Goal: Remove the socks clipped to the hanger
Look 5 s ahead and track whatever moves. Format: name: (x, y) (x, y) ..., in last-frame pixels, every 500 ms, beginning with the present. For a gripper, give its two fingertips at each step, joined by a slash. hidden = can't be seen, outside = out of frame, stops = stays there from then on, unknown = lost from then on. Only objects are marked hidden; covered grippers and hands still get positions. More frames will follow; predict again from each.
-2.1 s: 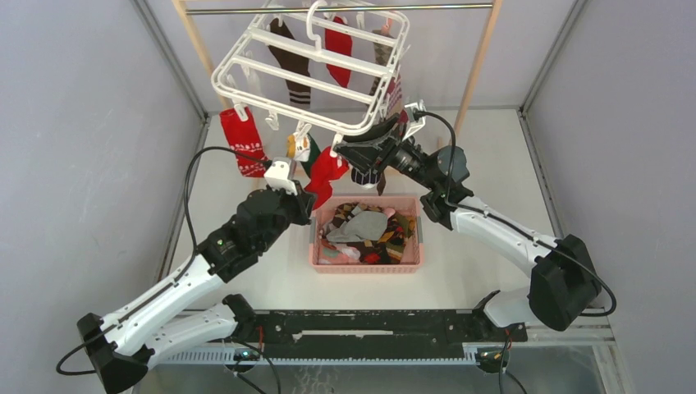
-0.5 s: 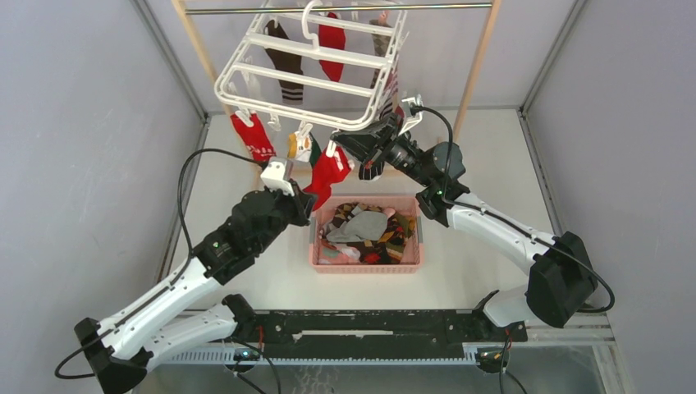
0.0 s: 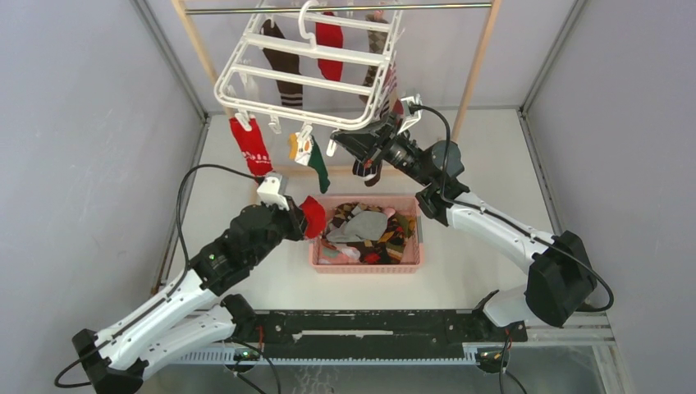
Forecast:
plain red sock: (311, 218) (328, 218) (346, 218) (364, 218) (375, 228) (380, 242) stops
green and yellow sock: (311, 159) (324, 157) (338, 155) (352, 153) (366, 146) (374, 139) (369, 145) (356, 151) (339, 159) (320, 168) (301, 167)
black pinstriped sock: (368, 158) (375, 150) (383, 141) (392, 132) (396, 118) (399, 111) (397, 116) (398, 122) (391, 134) (382, 147) (372, 152)
brown sock with striped cuff: (382, 143) (381, 134) (380, 123) (378, 113) (380, 107) (382, 102) (379, 102) (381, 109) (382, 119) (385, 130) (383, 134)
robot's left gripper: (311, 211)/(311, 211) (317, 208)/(317, 208) (332, 208)/(332, 208) (360, 213)/(360, 213) (367, 222)/(372, 223) (351, 224)/(376, 230) (339, 220)/(365, 225) (330, 220)/(357, 225) (326, 217)/(354, 222) (312, 207)/(342, 210) (303, 198)/(315, 198)
robot's right gripper: (335, 130)/(335, 130) (334, 138)/(342, 130) (351, 161)/(360, 152) (376, 178)/(387, 169) (391, 183)/(405, 178) (394, 171)/(408, 168) (384, 143)/(396, 136) (366, 147)/(368, 145) (345, 168)/(345, 168) (323, 183)/(323, 183) (303, 186)/(303, 186)

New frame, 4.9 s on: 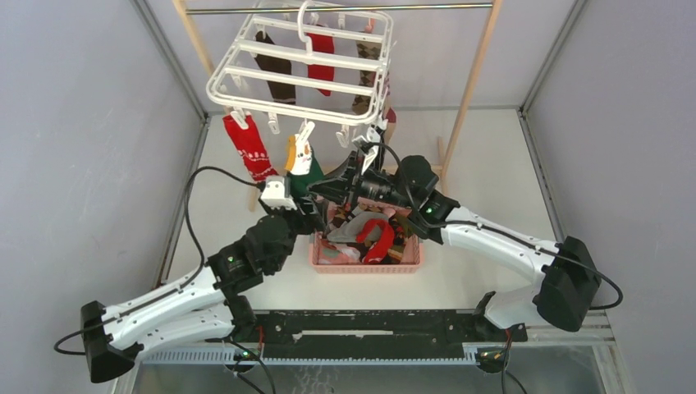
green and yellow sock: (303, 168) (288, 167) (286, 165) (287, 164) (288, 163) (285, 160) (283, 158) (282, 149) (281, 149) (275, 150) (271, 144)
black pinstriped sock: (373, 151) (364, 153) (366, 153) (357, 155) (353, 162) (345, 162) (337, 161) (327, 163) (316, 164) (305, 165) (301, 165)
brown sock with striped cuff: (384, 133) (377, 138) (381, 141) (374, 150) (373, 152) (370, 153) (367, 153) (364, 155) (361, 156) (355, 161) (352, 163)
robot's left gripper: (300, 199)/(326, 199) (293, 193)/(296, 192) (287, 193)/(290, 192) (288, 191)/(292, 191) (291, 194)/(295, 193) (285, 195)/(306, 193) (288, 196)/(314, 196) (293, 197)/(319, 199) stops
robot's right gripper: (307, 186)/(307, 186) (295, 195)/(298, 187) (333, 189)/(339, 176) (380, 159)/(388, 150) (363, 159)/(366, 151) (347, 167)/(347, 167) (341, 170)/(341, 170) (327, 170)/(327, 170) (312, 171)/(312, 171) (296, 174)/(296, 174) (294, 176)/(294, 176)

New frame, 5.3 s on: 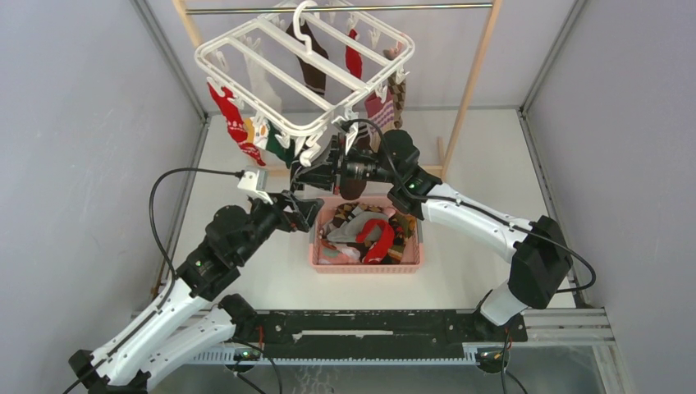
green and yellow sock: (270, 139) (269, 139) (267, 141) (267, 145) (269, 144) (267, 145) (266, 146) (266, 145) (272, 143) (276, 146) (278, 151)
black pinstriped sock: (301, 165) (303, 168) (304, 171) (305, 173) (302, 172) (299, 172) (296, 172) (298, 172) (299, 172) (313, 171) (329, 170)
robot's left gripper: (295, 194)/(321, 199) (302, 192)/(328, 197) (316, 194)/(319, 195) (311, 192)/(314, 193) (309, 190)/(312, 191) (298, 191)/(301, 191) (296, 192)/(300, 192) (301, 193)/(305, 193) (302, 191)/(305, 191) (298, 192)/(310, 193) (300, 195)/(326, 201)
robot's right gripper: (293, 177)/(293, 177) (293, 184)/(293, 184) (296, 183)/(297, 182) (323, 197)/(328, 180) (388, 185)/(402, 171) (396, 179)/(409, 171) (361, 182)/(374, 170) (336, 178)/(358, 167) (349, 161)/(357, 159) (352, 162)/(352, 162) (351, 175)/(351, 175)

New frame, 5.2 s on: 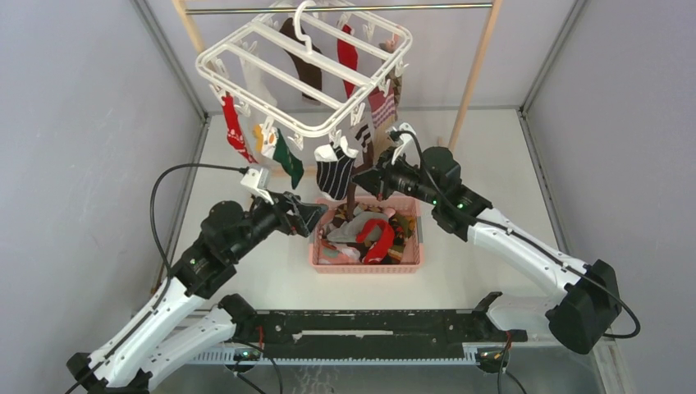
green and yellow sock: (280, 152) (287, 151) (296, 154) (303, 155) (306, 155) (304, 155) (301, 154) (286, 155) (272, 144) (251, 138) (269, 150)
black pinstriped sock: (335, 170) (346, 167) (359, 160) (367, 154) (369, 153) (367, 156) (363, 156) (346, 167) (318, 166) (297, 163) (312, 168)
brown sock with striped cuff: (360, 169) (364, 172) (378, 168) (398, 159) (404, 156) (405, 156) (406, 157) (392, 169) (368, 175) (351, 174) (349, 174)
robot's left gripper: (301, 197)/(326, 205) (314, 204)/(336, 216) (325, 208)/(346, 221) (305, 183)/(333, 190) (268, 143)/(296, 142) (243, 111)/(267, 107) (245, 109)/(268, 104) (233, 98)/(254, 92) (226, 82)/(245, 74) (208, 77)/(236, 66) (213, 114)/(241, 108)
robot's right gripper: (353, 176)/(353, 176) (355, 180)/(355, 180) (374, 182)/(374, 182) (395, 177)/(395, 177) (404, 171)/(404, 171) (405, 171)/(405, 171) (407, 171)/(407, 171) (395, 181)/(395, 181) (367, 193)/(367, 193) (350, 187)/(350, 187) (347, 187)/(347, 187)

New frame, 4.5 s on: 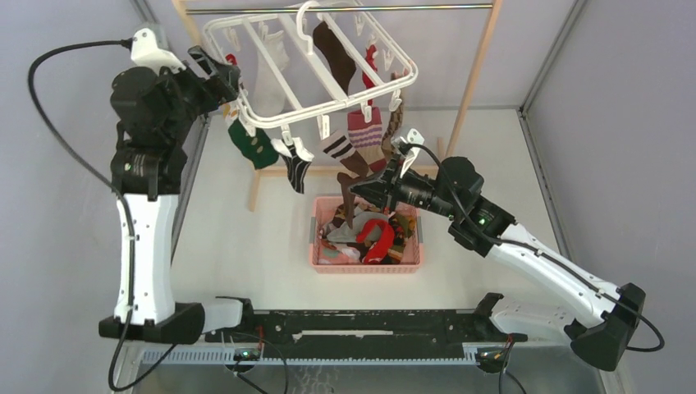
green and yellow sock: (249, 138) (271, 151) (273, 148) (289, 152) (305, 158) (310, 158) (305, 154) (299, 153) (306, 154) (302, 150) (294, 145)
black pinstriped sock: (295, 162) (314, 169) (320, 162) (335, 162) (348, 160) (354, 157) (359, 153) (366, 148) (372, 149) (369, 147) (365, 145)
brown sock with striped cuff: (349, 174) (349, 174) (354, 170) (358, 169) (363, 169) (365, 169) (372, 164) (385, 156) (395, 153) (391, 159) (383, 168)
robot's left gripper: (206, 78)/(235, 68) (216, 118)/(244, 113) (254, 144)/(278, 144) (263, 144)/(288, 144) (251, 167)/(281, 161) (242, 199)/(271, 192) (245, 208)/(271, 198) (269, 179)/(296, 172) (299, 176)/(329, 177) (322, 170)/(355, 174) (330, 127)/(364, 128)
robot's right gripper: (349, 187)/(349, 187) (347, 187)/(347, 187) (354, 180)/(354, 180) (357, 183)/(357, 183) (357, 183)/(357, 183) (358, 183)/(358, 183) (362, 180)/(362, 180) (387, 161)/(387, 161) (394, 160)/(394, 160) (392, 167)/(392, 167) (381, 182)/(381, 182)

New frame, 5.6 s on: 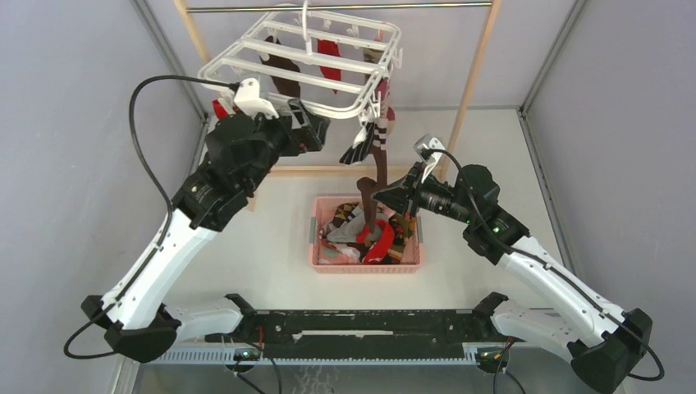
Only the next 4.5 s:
white clip hanger: (306, 61) (310, 58) (335, 58) (341, 57) (342, 56) (345, 56) (342, 60) (340, 56) (345, 56) (348, 55)
green and yellow sock: (286, 138) (280, 144) (267, 132) (271, 131) (276, 128) (289, 142) (295, 142) (301, 137) (292, 140) (284, 137)
black pinstriped sock: (360, 143) (337, 151) (347, 166) (329, 161) (310, 153) (327, 164) (343, 166) (348, 154) (347, 155) (332, 152)
brown sock with striped cuff: (374, 178) (375, 182) (374, 185) (367, 185) (358, 186) stops
robot's left gripper: (292, 121)/(326, 118) (269, 120)/(301, 113) (258, 120)/(290, 111) (253, 121)/(283, 110) (226, 123)/(258, 112) (244, 134)/(274, 129) (288, 142)/(318, 141) (302, 125)/(334, 123) (276, 116)/(310, 109) (253, 122)/(285, 111)
robot's right gripper: (372, 194)/(372, 194) (374, 196)/(374, 196) (373, 201)/(373, 201) (367, 206)/(367, 206) (358, 204)/(358, 204) (352, 204)/(352, 204) stops

